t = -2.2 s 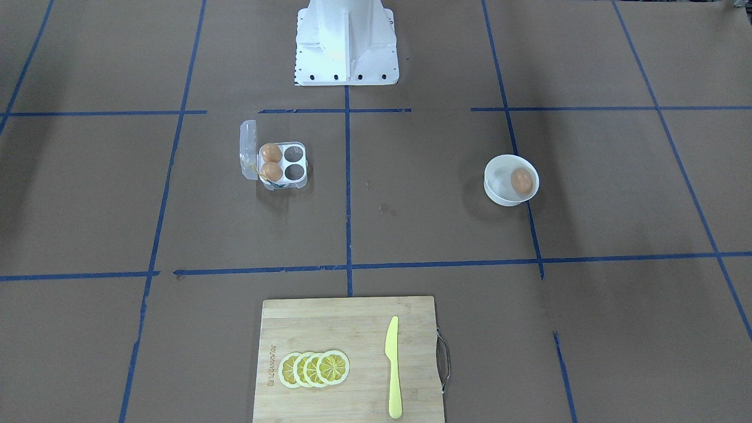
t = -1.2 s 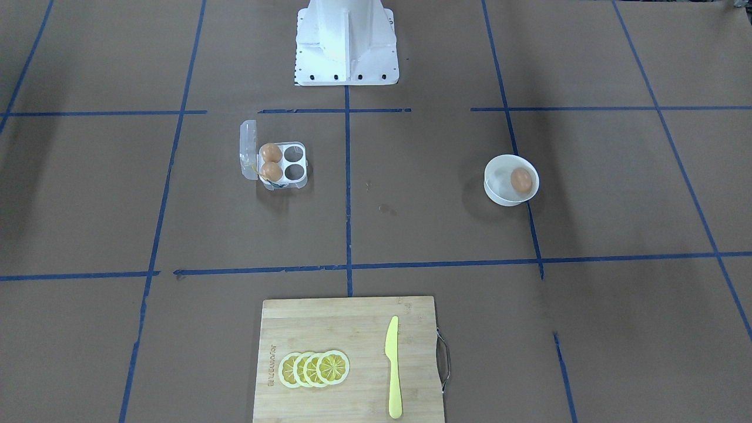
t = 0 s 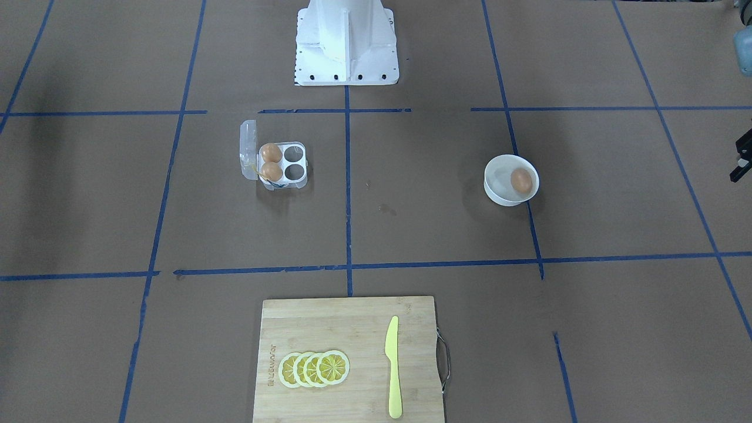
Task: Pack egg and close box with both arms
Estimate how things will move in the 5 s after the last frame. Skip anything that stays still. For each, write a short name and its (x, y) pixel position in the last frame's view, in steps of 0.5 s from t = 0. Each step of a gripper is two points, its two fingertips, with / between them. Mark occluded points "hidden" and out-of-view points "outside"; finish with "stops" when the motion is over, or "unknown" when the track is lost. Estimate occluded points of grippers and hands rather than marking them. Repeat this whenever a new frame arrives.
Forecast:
robot's left gripper: outside/(738, 180) (729, 206)/(677, 179) (623, 186)/(583, 163) (583, 173)/(545, 163) (558, 172)/(530, 169) (540, 179)/(512, 178) (533, 179)/(506, 179) (531, 179)/(504, 178) (530, 179)/(503, 179) (525, 179)/(500, 179) (520, 181)/(497, 181)

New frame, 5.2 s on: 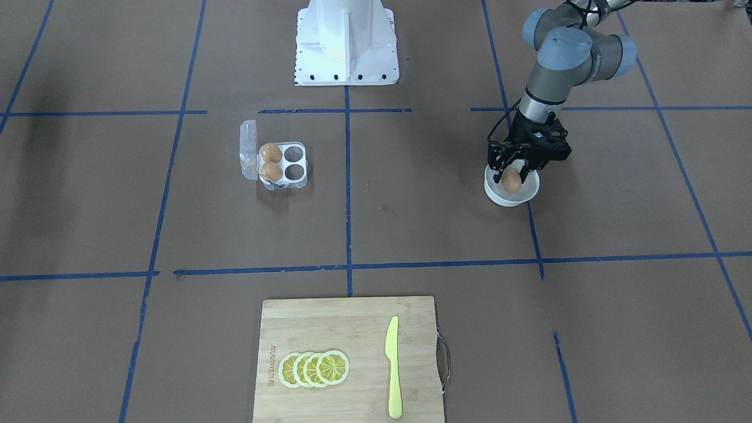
brown egg: (511, 180) (509, 181) (499, 181) (487, 180) (443, 175) (372, 165) (343, 158) (313, 151) (292, 145) (289, 143) (286, 141)
robot's left gripper: (519, 182)/(496, 182) (517, 183)/(497, 182) (515, 180)/(497, 179) (515, 180)/(494, 176) (450, 188)/(428, 178) (378, 171)/(360, 155) (335, 160)/(320, 144) (309, 161)/(296, 144) (295, 157)/(283, 141) (290, 152)/(280, 136) (287, 150)/(276, 134)

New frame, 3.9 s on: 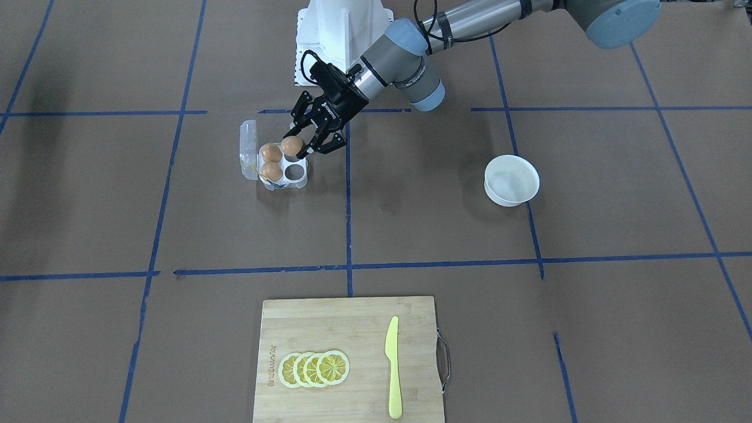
robot's left gripper: (297, 159)/(285, 143) (292, 153)/(281, 137) (288, 150)/(277, 134) (288, 152)/(277, 136) (291, 156)/(280, 140) (293, 158)/(282, 142) (293, 157)/(281, 139) (290, 153)/(275, 131) (283, 144)/(266, 119) (317, 147)/(293, 120) (466, 180)/(417, 154)

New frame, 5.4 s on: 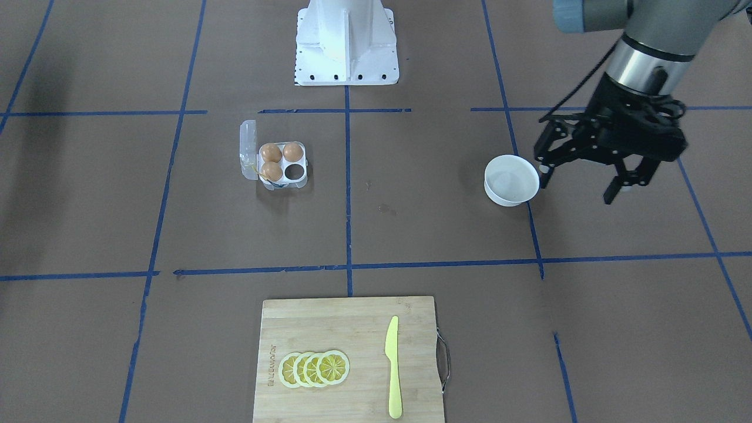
robot's left gripper: (600, 201)/(542, 185) outside/(742, 194) outside outside outside stops
robot's right gripper: outside outside outside outside (83, 144)/(40, 152) (207, 153)/(168, 159) (280, 149)/(241, 155) (253, 155)/(208, 155) (153, 175)/(98, 177) outside outside

